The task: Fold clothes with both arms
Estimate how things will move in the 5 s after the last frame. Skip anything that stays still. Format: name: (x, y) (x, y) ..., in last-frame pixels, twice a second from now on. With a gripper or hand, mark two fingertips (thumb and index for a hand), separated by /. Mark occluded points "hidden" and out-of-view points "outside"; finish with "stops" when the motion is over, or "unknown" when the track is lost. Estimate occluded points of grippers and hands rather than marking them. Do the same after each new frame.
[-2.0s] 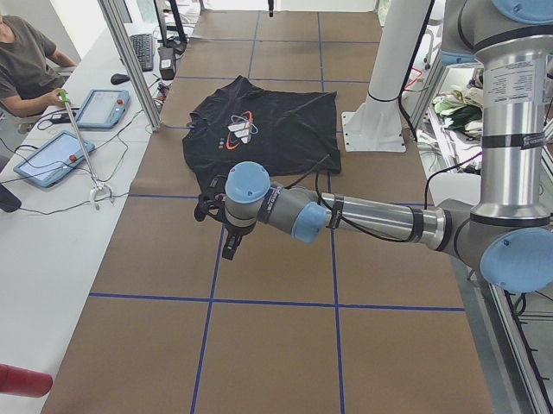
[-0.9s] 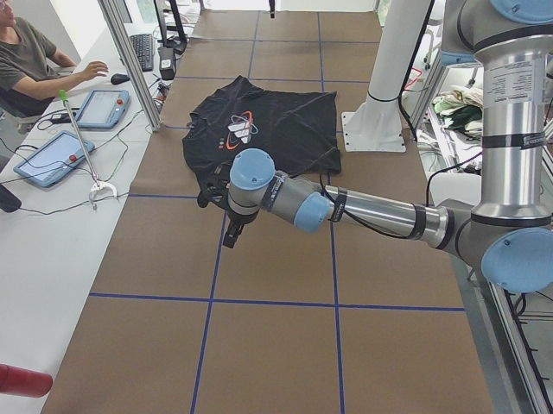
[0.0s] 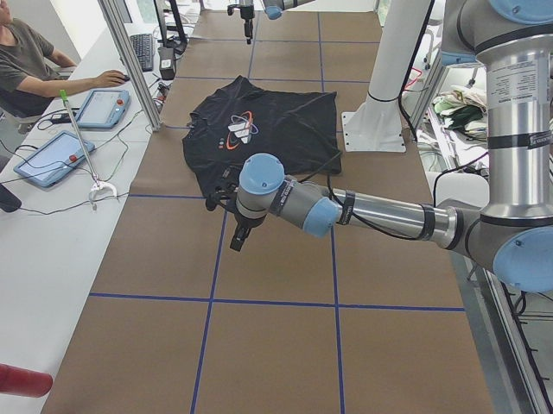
hand on the right: outside outside outside (90, 46)/(94, 42) (110, 45)/(116, 43) (130, 44)/(138, 43) (138, 44)/(148, 43) stops
robot's left gripper: (238, 244)/(251, 217) (237, 241)/(250, 214) (236, 240)/(250, 213) (236, 239)/(250, 213) (236, 239)/(250, 213) (236, 239)/(250, 213) (236, 239)/(250, 213) (236, 239)/(250, 213) (235, 237)/(249, 211) (218, 217)/(231, 191) (213, 187)/(221, 165)
robot's right gripper: (250, 44)/(252, 39) (238, 59)/(242, 55) (238, 73)/(242, 67) (238, 78)/(241, 72) (239, 79)/(242, 75) (240, 78)/(240, 77) (237, 74)/(237, 74) (226, 96)/(226, 96) (225, 109)/(226, 108) (227, 112)/(234, 107) (242, 94)/(248, 90)

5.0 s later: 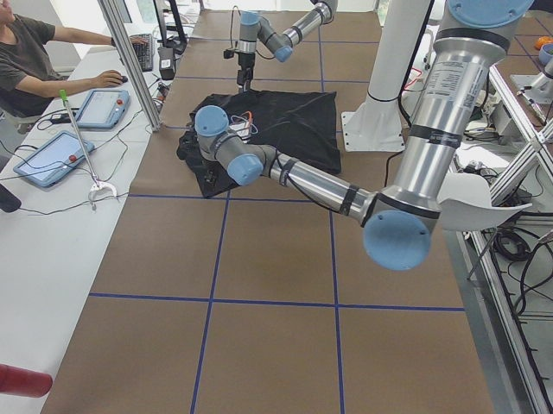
hand on the left: (117, 85)/(125, 78) (117, 85)/(125, 78) (117, 85)/(125, 78) (117, 85)/(125, 78) (117, 85)/(125, 78) (117, 85)/(125, 78) (117, 85)/(126, 78) (117, 85)/(126, 78) (118, 85)/(126, 78) (96, 70)/(102, 70) (81, 59)/(86, 64)
hand on the right: (137, 44)/(147, 43) (137, 44)/(147, 43) (137, 44)/(147, 43) (137, 44)/(147, 43) (137, 44)/(147, 43) (137, 44)/(147, 43) (137, 44)/(146, 43) (136, 43)/(145, 42) (135, 43)/(143, 41) (110, 50)/(118, 48) (92, 55)/(99, 53)
robot's left gripper: (213, 187)/(221, 165) (200, 195)/(208, 177) (200, 200)/(206, 185) (202, 199)/(206, 187) (204, 196)/(206, 191) (209, 179)/(209, 179) (214, 145)/(214, 145) (213, 136)/(213, 134) (217, 129)/(218, 115) (239, 131)/(239, 110) (248, 132)/(248, 111)
robot's right gripper: (242, 94)/(248, 90) (253, 78)/(259, 76) (255, 76)/(260, 73) (255, 76)/(260, 73) (255, 76)/(260, 73) (255, 75)/(260, 73) (255, 76)/(260, 73) (254, 77)/(260, 74) (257, 79)/(264, 77) (292, 84)/(301, 80) (316, 91)/(324, 86)

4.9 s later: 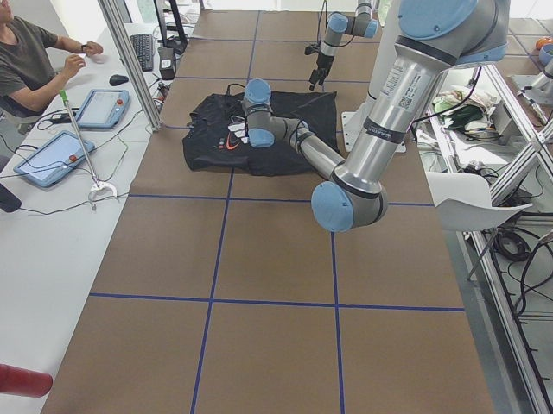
robot's left gripper: (247, 132)/(248, 111) (248, 132)/(249, 111) (248, 132)/(249, 111) (248, 132)/(249, 111) (249, 133)/(249, 112) (280, 146)/(277, 126) (321, 160)/(315, 141) (334, 172)/(328, 154) (337, 174)/(330, 157) (339, 171)/(334, 162) (339, 154)/(339, 154)
robot's right gripper: (311, 91)/(319, 86) (324, 92)/(331, 87) (328, 94)/(335, 88) (329, 96)/(334, 91) (332, 94)/(332, 94) (333, 88)/(333, 88) stops

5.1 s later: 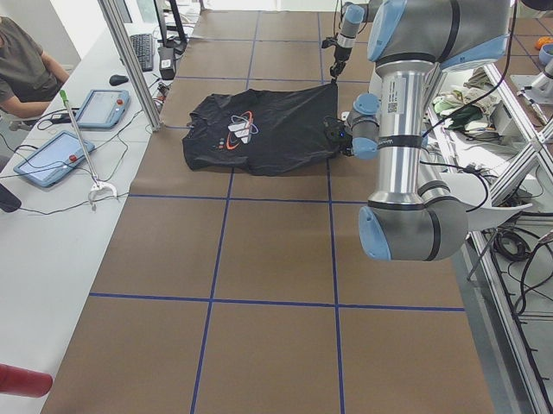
black printed T-shirt: (262, 129) (263, 126) (253, 128) (241, 130) (235, 130) (230, 130) stops
robot's left gripper: (339, 152)/(339, 152) (342, 135)/(342, 134) (306, 114)/(306, 114) (255, 126)/(255, 126) (218, 137)/(218, 137) (188, 145)/(187, 141) (175, 149)/(170, 128) (178, 143)/(172, 122) (181, 145)/(175, 124) stops
robot's right gripper: (333, 84)/(333, 84) (331, 74)/(331, 74) (306, 59)/(306, 59) (267, 57)/(267, 56) (235, 62)/(235, 62) (213, 77)/(215, 75) (203, 77)/(213, 72) (233, 78)/(244, 74) (258, 84)/(268, 80) (265, 89)/(275, 84) (263, 95)/(272, 90)

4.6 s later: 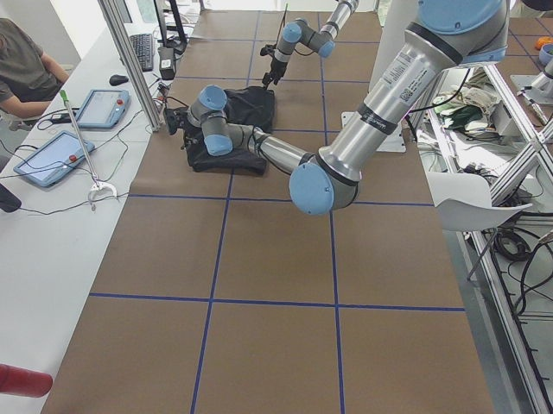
black printed T-shirt: (230, 130) (230, 130) (230, 130) (236, 126) (267, 114) (283, 111) (287, 111) (287, 111) (287, 111) (284, 111) (278, 113)
robot's left gripper: (183, 148)/(177, 126) (183, 149)/(177, 127) (183, 150)/(177, 128) (183, 149)/(178, 128) (185, 145)/(180, 123) (212, 136)/(207, 115) (254, 142)/(248, 124) (274, 156)/(269, 141) (275, 156)/(272, 147) (270, 149)/(269, 149) (235, 148)/(235, 147)
robot's right gripper: (265, 90)/(275, 85) (262, 96)/(271, 91) (263, 96)/(266, 95) (274, 84)/(274, 84) (313, 75)/(313, 75) (346, 81)/(349, 78) (314, 71)/(325, 65) (289, 64)/(301, 59) (283, 65)/(296, 60) stops

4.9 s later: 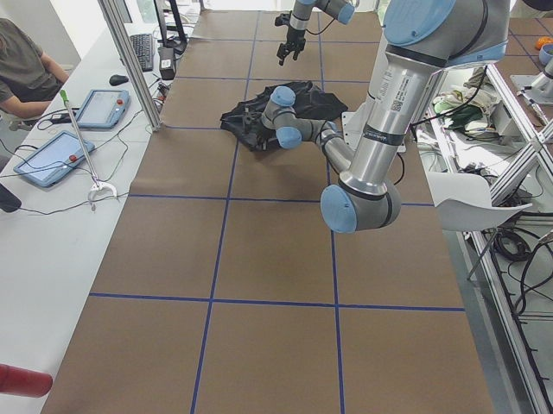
black printed T-shirt: (283, 111) (268, 118) (253, 126) (240, 132) stops
robot's left gripper: (249, 148)/(249, 148) (198, 142)/(198, 142) (178, 136)/(178, 132) (193, 142)/(195, 125) (201, 145)/(203, 126) (202, 144)/(203, 125) (202, 146)/(203, 127) stops
robot's right gripper: (281, 65)/(294, 60) (281, 65)/(294, 60) (281, 69)/(293, 64) (288, 86)/(301, 81) (290, 103)/(303, 102) (287, 109)/(300, 107) (286, 111)/(298, 108) (285, 112)/(297, 109) (285, 113)/(296, 111) (288, 114)/(293, 113) (291, 111)/(291, 111)

